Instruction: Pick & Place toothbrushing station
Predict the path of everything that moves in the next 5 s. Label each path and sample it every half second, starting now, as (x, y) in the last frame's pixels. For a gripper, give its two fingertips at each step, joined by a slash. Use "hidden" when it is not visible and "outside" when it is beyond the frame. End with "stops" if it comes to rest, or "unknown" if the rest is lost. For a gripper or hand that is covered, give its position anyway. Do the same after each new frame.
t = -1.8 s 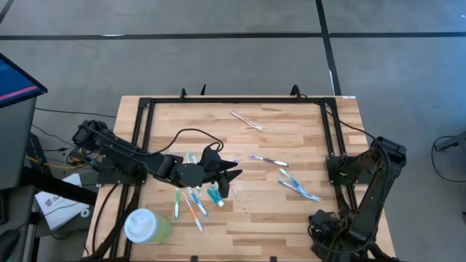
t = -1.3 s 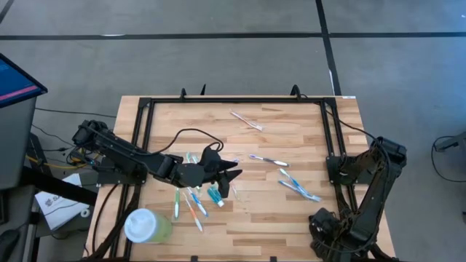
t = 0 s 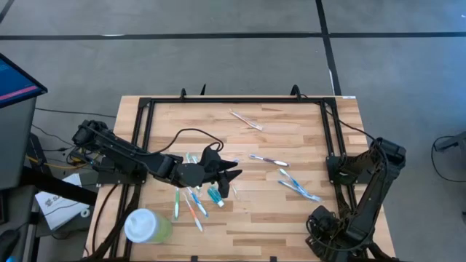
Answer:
robot's left gripper: (238, 164)/(242, 170) (238, 164)/(242, 170) (238, 164)/(242, 170) (238, 164)/(242, 170) (238, 164)/(242, 170) (239, 168)/(242, 174) (244, 185)/(244, 185) (256, 195)/(256, 195) stops

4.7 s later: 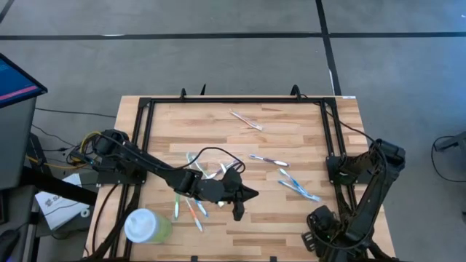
robot's left gripper: (259, 193)/(259, 193) (259, 191)/(259, 191) (259, 190)/(259, 190) (259, 189)/(259, 189) (259, 189)/(259, 190) (259, 189)/(259, 189) (260, 187)/(260, 187) stops
robot's right gripper: (319, 230)/(320, 230) (322, 228)/(322, 228) (322, 229)/(322, 229) (323, 229)/(323, 229) (325, 230)/(325, 230) (330, 231)/(330, 231) (331, 231)/(331, 231) stops

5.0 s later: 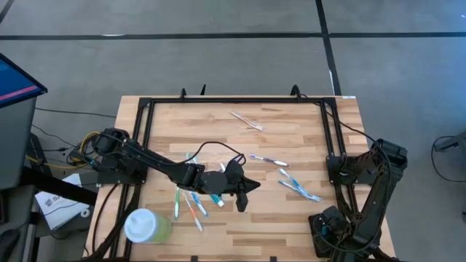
robot's left gripper: (260, 184)/(260, 184) (260, 184)/(260, 184) (261, 183)/(261, 183) (261, 183)/(261, 183) (244, 190)/(244, 190) (221, 199)/(221, 199) (203, 194)/(203, 197) (208, 190)/(208, 190) (209, 186)/(209, 186) (209, 193)/(209, 193) (211, 206)/(211, 206)
robot's right gripper: (334, 230)/(334, 230) (334, 230)/(334, 230) (335, 230)/(335, 230) (331, 218)/(331, 218) (297, 208)/(297, 208) (268, 195)/(268, 195) (251, 185)/(251, 185) (244, 184)/(244, 184) stops

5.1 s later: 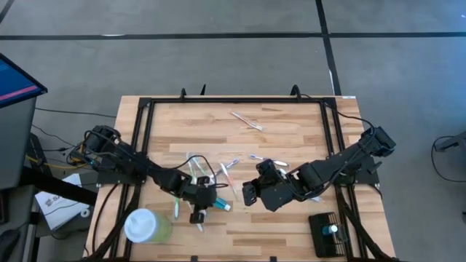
robot's left gripper: (213, 205)/(213, 205) (216, 203)/(213, 210) (220, 194)/(216, 206) (217, 200)/(213, 210) (217, 202)/(213, 212) (217, 203)/(214, 211) (217, 204)/(215, 210) (218, 201)/(216, 209) (219, 196)/(215, 211) (217, 201)/(215, 212) (217, 201)/(215, 210)

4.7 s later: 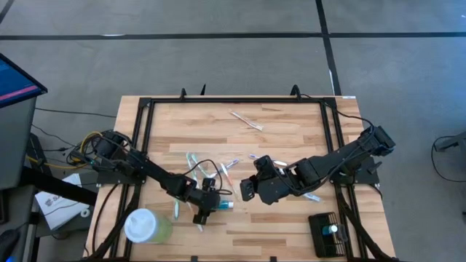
teal toothpaste tube: (221, 205) (221, 204) (222, 203) (223, 202) (224, 203) (225, 203) (223, 205) (224, 202) (223, 191) (221, 182) (221, 182)
robot's left gripper: (217, 201)/(215, 211) (217, 201)/(215, 209) (220, 197)/(218, 208) (226, 197)/(223, 212) (226, 196)/(224, 210) (225, 199)/(224, 208) (224, 202)/(223, 209) (227, 198)/(226, 206) (228, 191)/(228, 198) (226, 178)/(226, 186) (226, 179)/(226, 187)
robot's right gripper: (243, 180)/(243, 180) (243, 181)/(243, 181) (243, 183)/(243, 183) (243, 183)/(243, 183) (243, 183)/(243, 183) (243, 183)/(243, 183) (243, 183)/(243, 183) (241, 185)/(242, 185) (237, 183)/(244, 181) (235, 183)/(244, 183) (231, 182)/(239, 181)

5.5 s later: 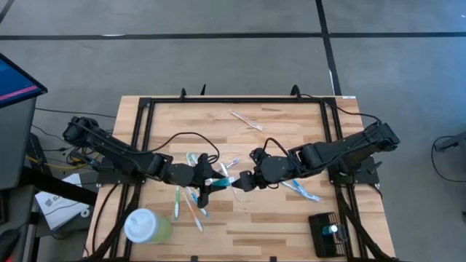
robot's right gripper: (233, 183)/(241, 181) (233, 184)/(241, 181) (235, 191)/(240, 180) (235, 187)/(240, 180) (238, 190)/(244, 190) (242, 196)/(244, 192) (242, 193)/(242, 191) (235, 184)/(236, 179) (230, 193)/(232, 180) (231, 191)/(233, 177) (230, 189)/(233, 176)

